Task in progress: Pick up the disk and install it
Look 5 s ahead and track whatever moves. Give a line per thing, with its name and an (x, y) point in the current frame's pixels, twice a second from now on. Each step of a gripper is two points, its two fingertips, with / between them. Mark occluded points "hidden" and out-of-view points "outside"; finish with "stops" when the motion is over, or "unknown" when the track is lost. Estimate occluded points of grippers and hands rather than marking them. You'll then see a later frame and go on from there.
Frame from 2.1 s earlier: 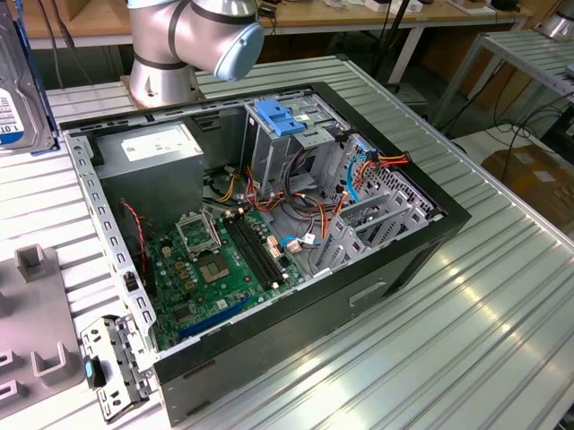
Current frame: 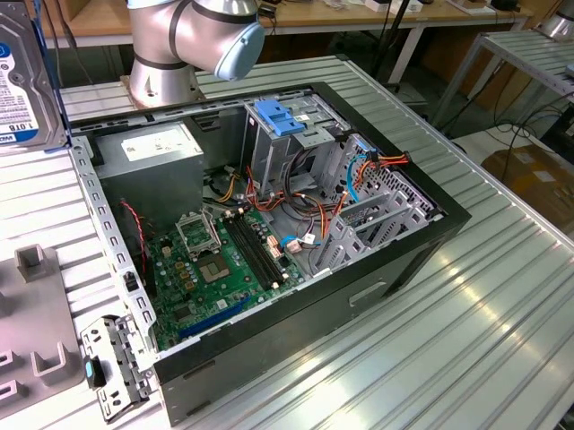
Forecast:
hard disk in blue caddy: (4, 79) (5, 78) (6, 78) (7, 77) (8, 77) (10, 78) (11, 80) (13, 82) (20, 81) (27, 80) (34, 79)

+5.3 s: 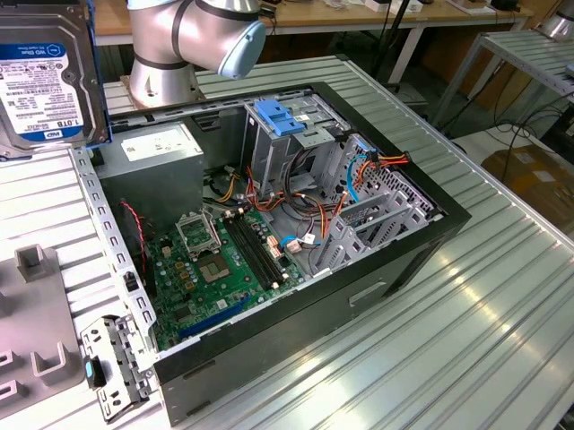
hard disk in blue caddy: (38, 79) (49, 78) (60, 76) (69, 75) (74, 77) (80, 79) (93, 81) (123, 76) (146, 74) (165, 73) (176, 75)
gripper: outside outside (4, 42)/(7, 59) (17, 41)/(21, 58) (25, 42)/(29, 58) (29, 47)/(33, 63) (41, 48)/(46, 64) (79, 45)/(86, 60) (106, 42)/(113, 57) (129, 41)/(137, 55) (150, 39)/(158, 53)

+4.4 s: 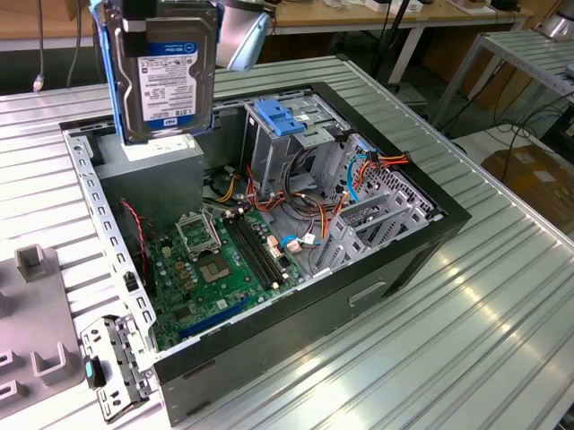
hard disk in blue caddy: (162, 73) (174, 74) (185, 76) (195, 79) (199, 83) (202, 85) (203, 86) (204, 87) stops
gripper: (123, 41)/(130, 56) (146, 40)/(154, 54) (157, 42)/(166, 56) (164, 49)/(174, 64) (169, 54)/(179, 69) (170, 56)/(179, 70) (170, 56)/(180, 71) (171, 57)/(181, 72) stops

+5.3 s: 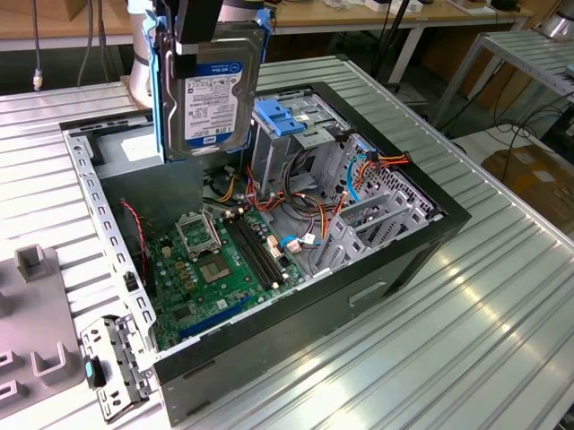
hard disk in blue caddy: (207, 90) (208, 91) (208, 91) (209, 92) (210, 94) (216, 102) (222, 110) (228, 118) (235, 125) (245, 125) (255, 125)
gripper: (174, 61)/(184, 76) (174, 62)/(184, 77) (174, 62)/(185, 77) (175, 62)/(185, 77) (176, 64)/(186, 80) (181, 70)/(191, 87) (188, 81)/(200, 97) (195, 90)/(207, 108) (200, 96)/(212, 114) (207, 98)/(219, 115) (222, 96)/(234, 113)

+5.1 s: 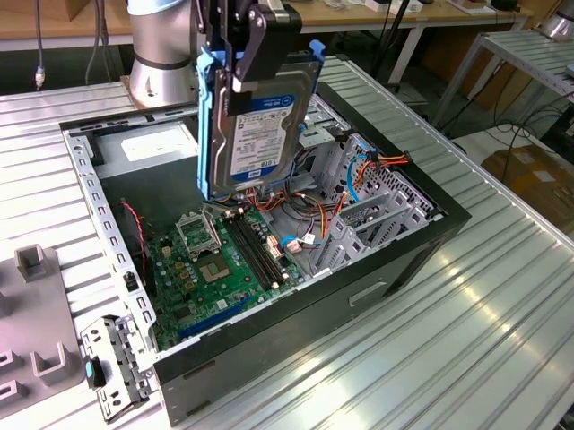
hard disk in blue caddy: (257, 125) (267, 123) (280, 121) (294, 120) (300, 124) (305, 128) (310, 132) (316, 135) (322, 138) (329, 139) (335, 140)
gripper: (225, 95)/(237, 112) (237, 93)/(250, 110) (254, 91)/(268, 107) (263, 91)/(277, 106) (274, 99)/(288, 115) (278, 103)/(293, 120) (282, 105)/(297, 121) (288, 110)/(303, 127) (294, 113)/(309, 130) (302, 112)/(318, 129) (311, 110)/(327, 127)

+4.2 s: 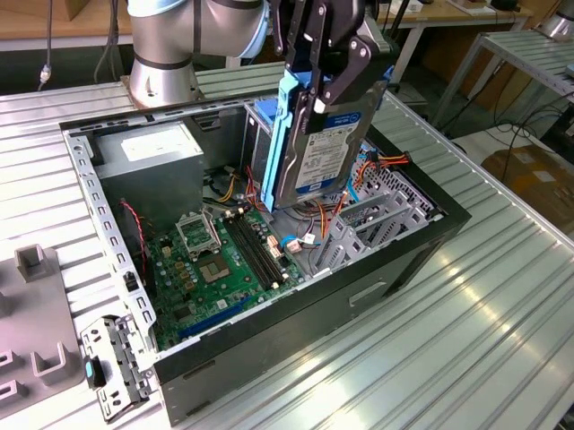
hard disk in blue caddy: (325, 139) (331, 140) (338, 141) (346, 142) (358, 145) (371, 148) (379, 150) (386, 154) (391, 155) (393, 158) (393, 161)
gripper: (297, 112)/(313, 129) (306, 111)/(322, 127) (313, 110)/(329, 127) (321, 117)/(337, 133) (336, 122)/(353, 138) (355, 122)/(372, 138) (364, 125)/(380, 140) (371, 128)/(387, 144) (378, 130)/(394, 145) (380, 133)/(396, 147) (381, 136)/(397, 151)

